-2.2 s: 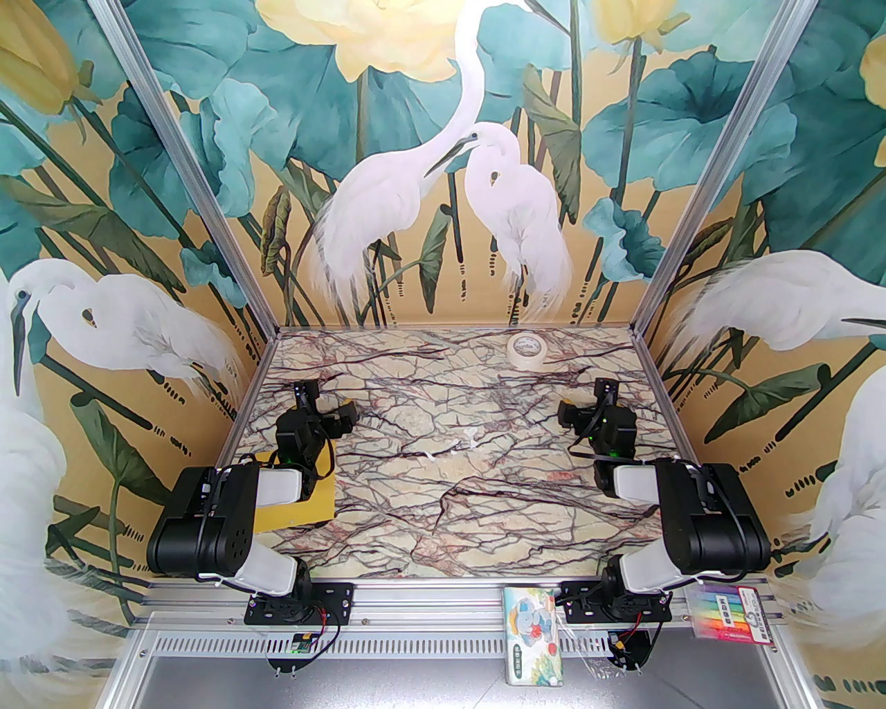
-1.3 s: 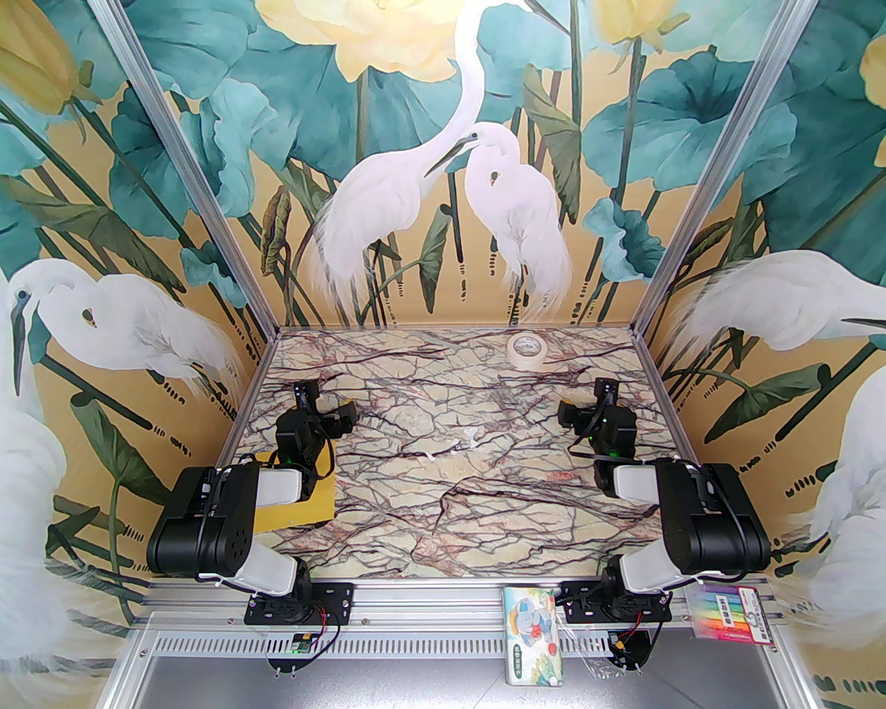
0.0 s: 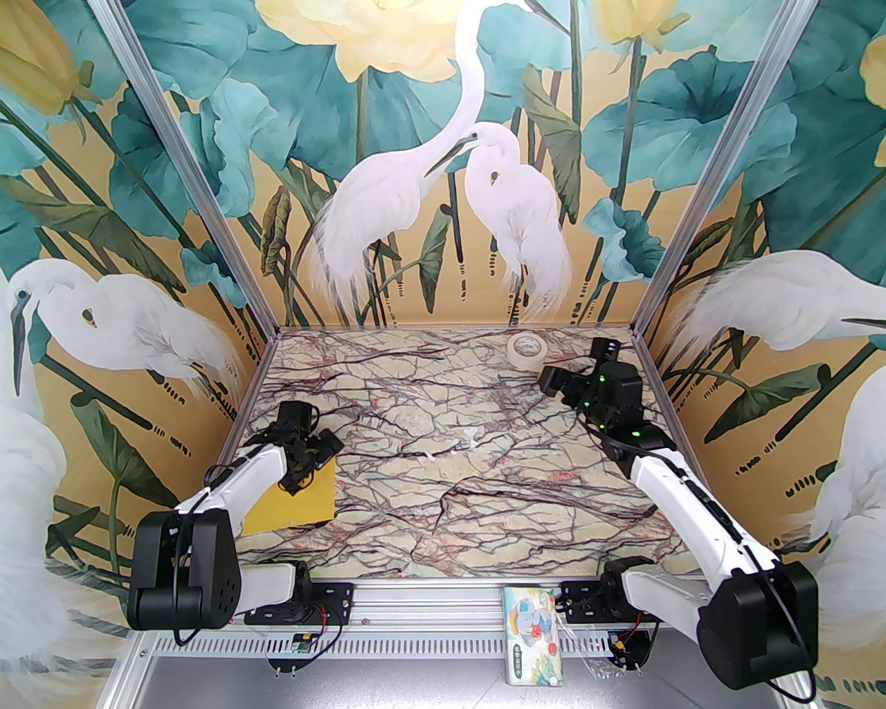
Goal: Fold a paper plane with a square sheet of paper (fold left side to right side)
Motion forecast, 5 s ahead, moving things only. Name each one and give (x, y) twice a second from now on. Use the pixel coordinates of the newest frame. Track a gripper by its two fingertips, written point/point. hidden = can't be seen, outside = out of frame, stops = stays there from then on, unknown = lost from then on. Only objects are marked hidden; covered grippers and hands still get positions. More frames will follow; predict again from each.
yellow square paper: (292, 486) (328, 469) (340, 463) (341, 462) (343, 461) (384, 439) (411, 426) (427, 419) stops
left gripper: (303, 475)/(306, 476) (339, 462)/(342, 463) (365, 424)/(368, 425) (324, 457)/(327, 458) (323, 469)/(325, 470) (373, 441)/(376, 443) (391, 422)/(393, 424) (393, 408)/(396, 411) (392, 423)/(395, 425) stops
right gripper: (550, 388)/(550, 388) (528, 390)/(528, 390) (483, 396)/(483, 396) (449, 396)/(449, 396) (444, 397)/(444, 397) (449, 400)/(449, 400) (456, 404)/(456, 406) (462, 407)/(463, 411) (461, 405)/(468, 414) (451, 399)/(456, 408) (446, 386)/(456, 397)

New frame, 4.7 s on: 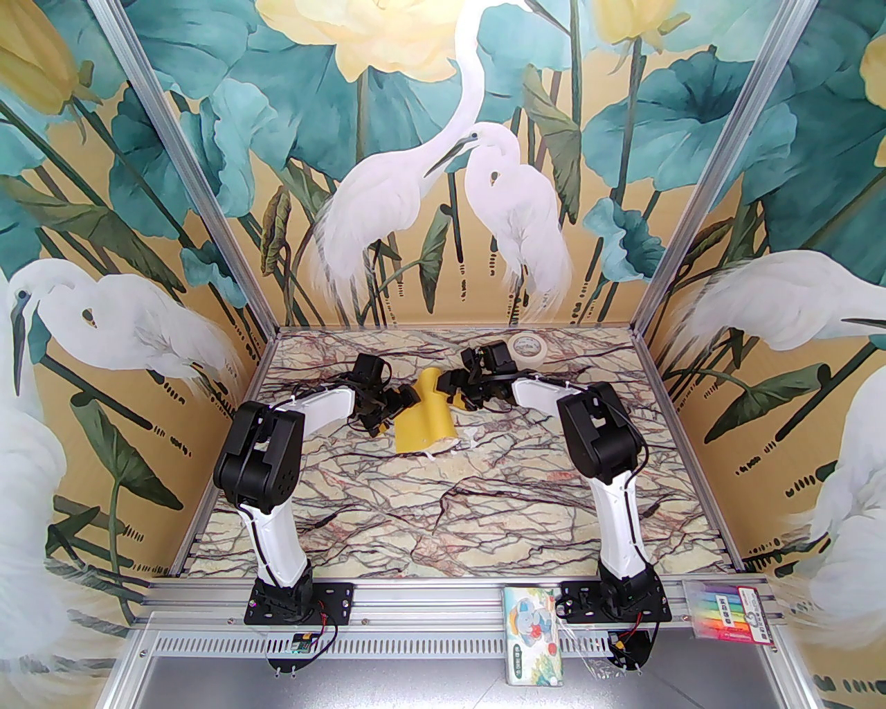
yellow square paper: (426, 414) (431, 418) (431, 418) (431, 418) (435, 414) stops
left gripper: (392, 424)/(395, 427) (392, 422)/(395, 425) (395, 420)/(397, 423) (397, 417)/(399, 421) (412, 409)/(413, 414) (417, 406)/(417, 411) (416, 407)/(416, 413) (428, 408)/(428, 414) (427, 401)/(427, 406) (432, 390)/(432, 395) (427, 402)/(427, 408)
right gripper: (446, 396)/(451, 406) (447, 378)/(461, 389) (456, 394)/(464, 401) (465, 410)/(467, 413) stops

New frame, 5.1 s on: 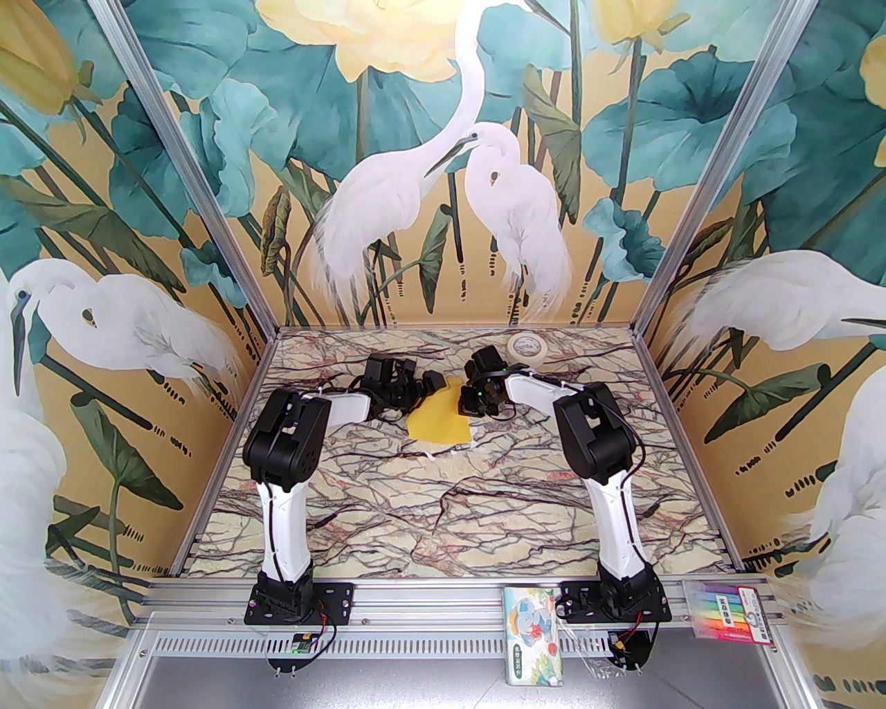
left gripper: (425, 406)/(425, 411) (415, 421)/(414, 428) (410, 417)/(408, 425) (405, 416)/(403, 423) (403, 415)/(402, 421) (411, 413)/(411, 417) (424, 409)/(425, 412) (434, 405)/(436, 408) stops

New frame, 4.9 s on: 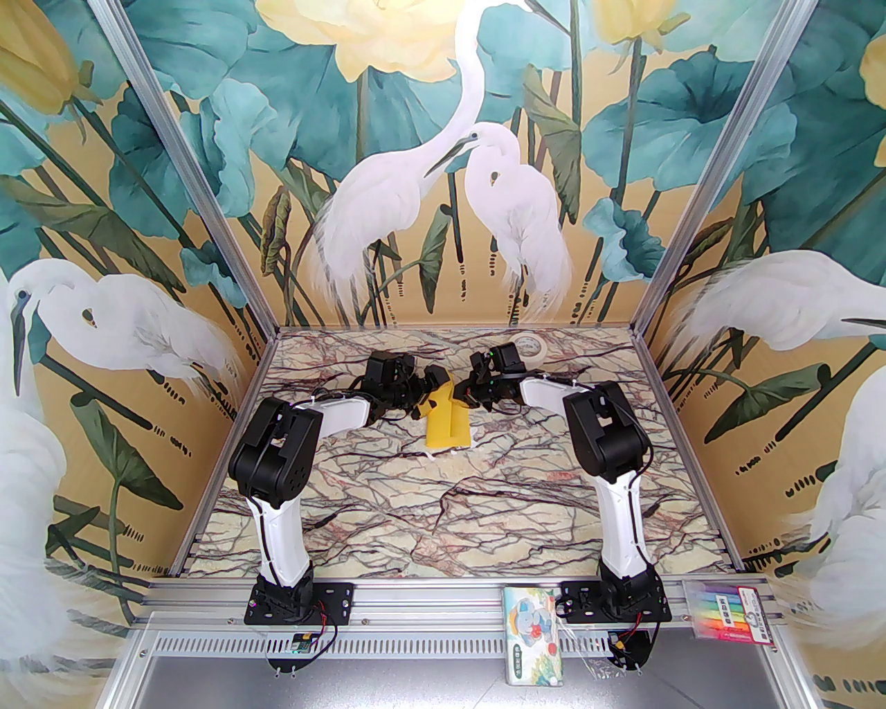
right gripper: (455, 396)/(461, 406) (467, 400)/(468, 404) (467, 402)/(468, 404) (467, 402)/(469, 404) (468, 402)/(469, 404) (477, 399)/(481, 406) (479, 396)/(485, 403) (482, 399)/(486, 406) (471, 403)/(473, 409) (470, 404)/(473, 409) (469, 410)/(470, 414)

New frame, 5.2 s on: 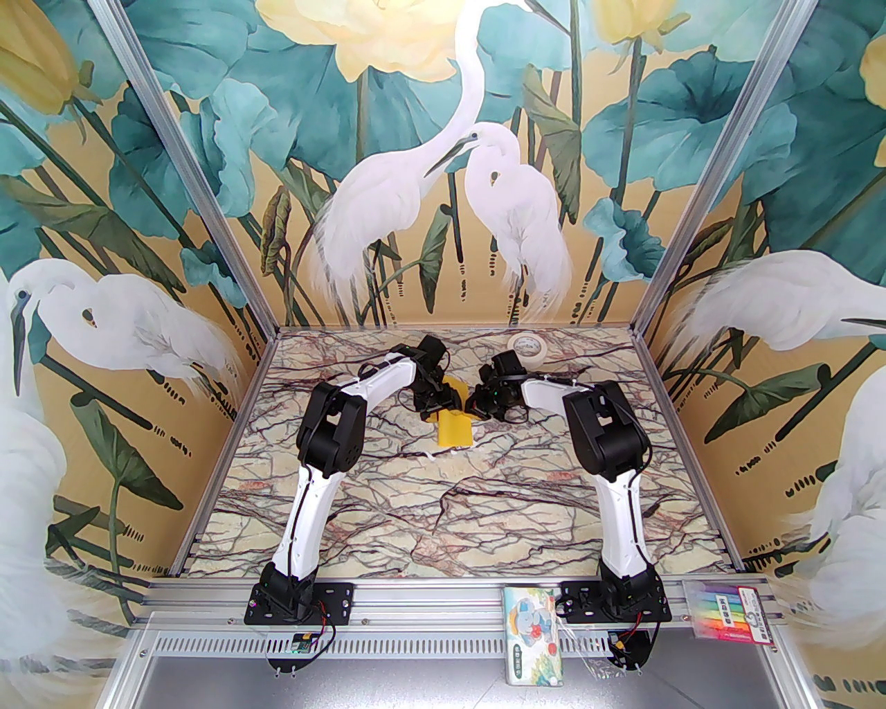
left gripper: (439, 417)/(438, 420) (432, 420)/(431, 422) (433, 397)/(432, 400) (438, 411)/(436, 414) (439, 415)/(438, 418) (440, 414)/(439, 416) (440, 406)/(438, 409) (439, 399)/(437, 402) (439, 406)/(438, 409) (443, 421)/(441, 423) (443, 429)/(442, 432)

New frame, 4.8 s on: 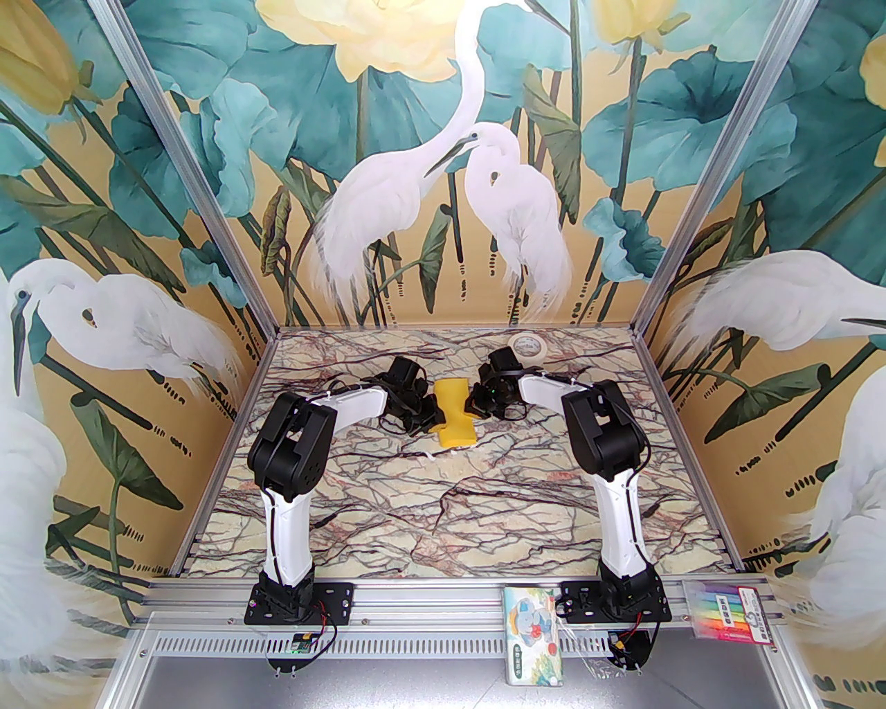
left gripper: (444, 427)/(443, 429) (442, 433)/(440, 436) (442, 433)/(440, 436) (443, 445)/(441, 448) (441, 432)/(439, 435) (444, 402)/(442, 405) stops
right gripper: (468, 413)/(469, 415) (468, 413)/(469, 415) (468, 413)/(469, 415) (468, 413)/(469, 415) (468, 413)/(469, 415) (468, 413)/(469, 415) (468, 413)/(469, 415) (456, 415)/(458, 418) (442, 419)/(443, 422) (437, 423)/(438, 426) (435, 439)/(436, 442)

